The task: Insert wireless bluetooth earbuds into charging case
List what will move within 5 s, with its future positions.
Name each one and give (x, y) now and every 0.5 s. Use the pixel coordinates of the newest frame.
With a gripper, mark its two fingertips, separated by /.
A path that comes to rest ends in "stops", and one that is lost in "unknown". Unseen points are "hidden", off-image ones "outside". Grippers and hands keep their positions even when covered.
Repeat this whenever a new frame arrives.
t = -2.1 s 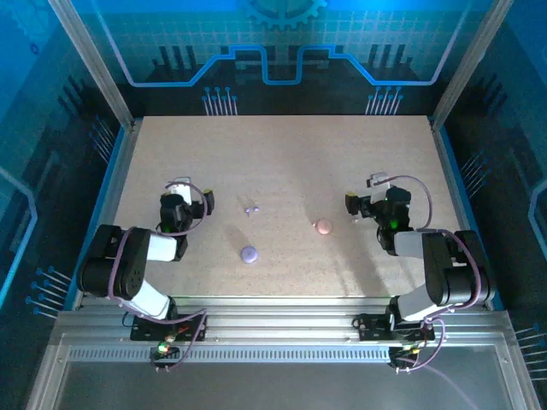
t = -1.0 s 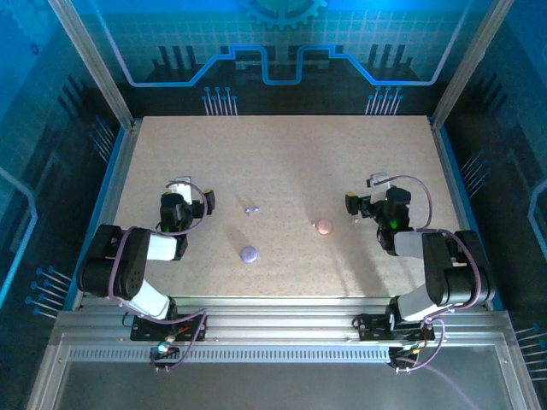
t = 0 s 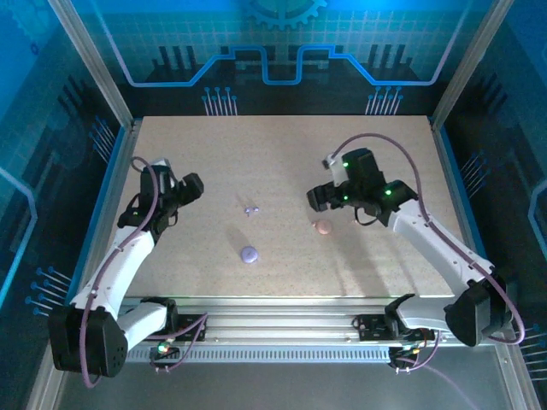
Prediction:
purple charging case: (249, 255) (249, 255) (249, 255) (249, 255) (249, 255) (249, 255) hidden hidden hidden (289, 206) (287, 209)
robot's left gripper: (170, 191)/(195, 182) (183, 220)/(204, 208) (177, 222)/(198, 209) (176, 223)/(197, 209) (176, 222)/(197, 208) (176, 222)/(197, 208) (175, 221)/(197, 207) (190, 210)/(207, 204) (243, 207)/(257, 219) (275, 212)/(286, 231) (277, 205)/(290, 222)
robot's right gripper: (313, 193)/(339, 185) (264, 235)/(283, 224) (243, 254)/(262, 240) (243, 258)/(261, 244) (241, 259)/(257, 246) (242, 258)/(256, 247) (244, 258)/(256, 249) (258, 236)/(272, 229) (287, 211)/(299, 212) (285, 200)/(294, 203) (284, 205)/(292, 208)

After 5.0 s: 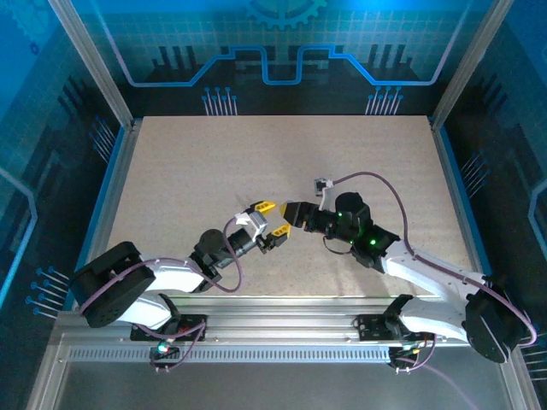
purple charging case: (287, 209) (286, 209) (286, 208) (286, 207) (286, 217) (286, 226) (287, 226) (288, 231) (296, 228) (291, 240) (287, 243)
robot's left gripper: (277, 205)/(290, 222) (277, 204)/(289, 218) (281, 207)/(288, 215) (281, 208)/(285, 212) (281, 217)/(283, 222) (282, 225)/(284, 231) (282, 226)/(284, 232) (281, 222)/(286, 240) (277, 226)/(283, 250) (274, 232)/(278, 255) (273, 235)/(277, 257)
robot's right gripper: (284, 205)/(292, 208) (282, 206)/(290, 209) (281, 205)/(289, 207) (290, 206)/(304, 201) (302, 235)/(309, 211) (299, 239)/(298, 215) (294, 235)/(291, 220) (295, 229)/(294, 224) (303, 227)/(303, 222) (298, 238)/(298, 235) (294, 241)/(293, 237)

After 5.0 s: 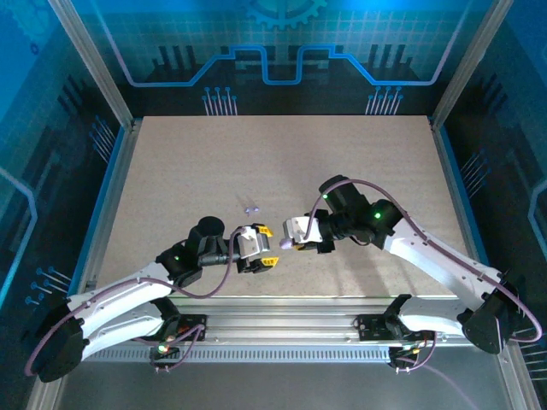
purple charging case: (287, 243) (285, 246) (280, 247) (277, 246) (277, 244) (276, 243) (278, 241) (279, 238) (279, 233) (270, 220) (250, 203)
robot's left gripper: (273, 235)/(277, 257) (274, 236)/(277, 258) (275, 239)/(278, 258) (277, 242)/(279, 256) (277, 242)/(279, 253) (278, 244)/(279, 250) (279, 239)/(281, 245) (280, 240)/(281, 246) (279, 238)/(280, 244) (271, 225)/(273, 231) (251, 203)/(254, 207)
robot's right gripper: (294, 241)/(293, 237) (292, 242)/(292, 238) (285, 246)/(285, 242) (283, 243)/(282, 239) (283, 243)/(283, 239) (283, 247)/(281, 231) (287, 239)/(287, 223) (290, 229)/(292, 213) (291, 227)/(294, 211) (294, 222)/(298, 206) (289, 205)/(299, 192)

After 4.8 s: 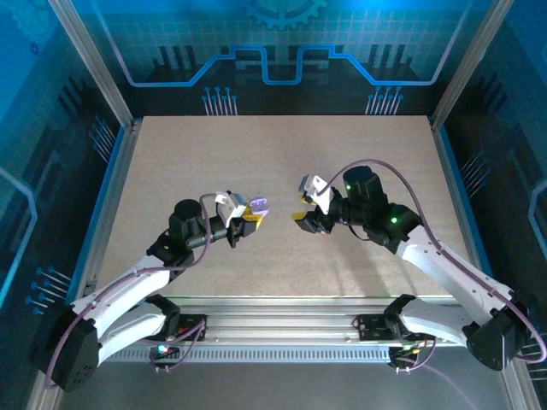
purple charging case: (259, 207) (236, 196) (213, 186) (201, 184) (199, 185) (197, 185) (195, 185) (194, 184) (194, 184) (195, 185) (201, 187)
robot's left gripper: (258, 210)/(261, 215) (235, 192)/(239, 195) (214, 188)/(218, 189) (203, 187)/(208, 188) (201, 189)/(206, 189) (199, 189)/(204, 189) (198, 188)/(202, 188) (197, 188)/(202, 188) (197, 188)/(201, 188) (198, 188)/(202, 188) (203, 191)/(207, 191)
robot's right gripper: (294, 213)/(301, 198) (277, 203)/(288, 195) (264, 205)/(276, 201) (253, 199)/(264, 199) (245, 204)/(254, 204) (242, 207)/(251, 207) (243, 207)/(250, 206) (243, 213)/(249, 212) (244, 211)/(250, 210) (256, 224)/(261, 222) (274, 240)/(279, 237)

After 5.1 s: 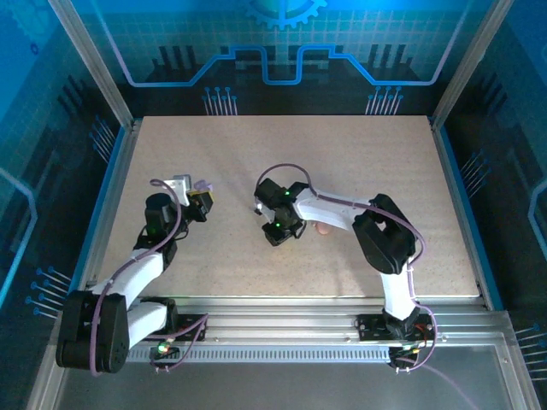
purple charging case: (203, 188) (232, 195) (248, 200) (251, 202) (251, 200) (250, 199) (249, 198) (244, 195) stops
robot's left gripper: (205, 191)/(210, 191) (234, 198)/(238, 200) (251, 205)/(254, 209) (253, 206)/(256, 210) (254, 204)/(256, 209) (254, 203)/(256, 207) (252, 200)/(254, 204) (244, 197)/(247, 201) stops
robot's right gripper: (275, 239)/(279, 236) (271, 202)/(276, 198) (267, 191)/(271, 185) (260, 195)/(263, 188) (255, 197)/(258, 191) (253, 198)/(256, 191) (259, 198)/(261, 191) (284, 220)/(286, 215) (294, 241)/(296, 236) (297, 246)/(299, 241) (297, 248)/(301, 239)

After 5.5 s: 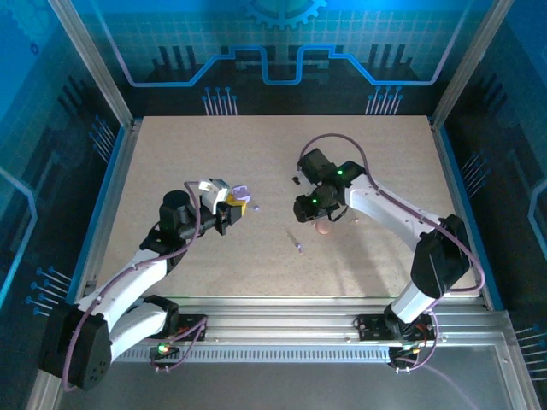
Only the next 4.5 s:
purple charging case: (240, 194) (239, 196) (239, 196) (238, 195) (238, 195) (238, 195) (247, 200) (256, 202) (262, 205) (267, 206)
robot's left gripper: (241, 199)/(245, 202) (240, 200)/(244, 203) (240, 200)/(243, 203) (239, 199)/(243, 203) (239, 199)/(243, 203) (239, 199)/(243, 203) (248, 203)/(252, 207) (257, 207)/(260, 210) (264, 208)/(267, 211) (268, 209)/(271, 213)
robot's right gripper: (302, 214)/(312, 212) (300, 234)/(311, 234) (297, 246)/(307, 245) (296, 244)/(305, 244) (297, 245)/(304, 244) (299, 244)/(304, 244) (301, 237)/(305, 237) (299, 223)/(303, 223) (301, 211)/(305, 211) (300, 206)/(304, 207)

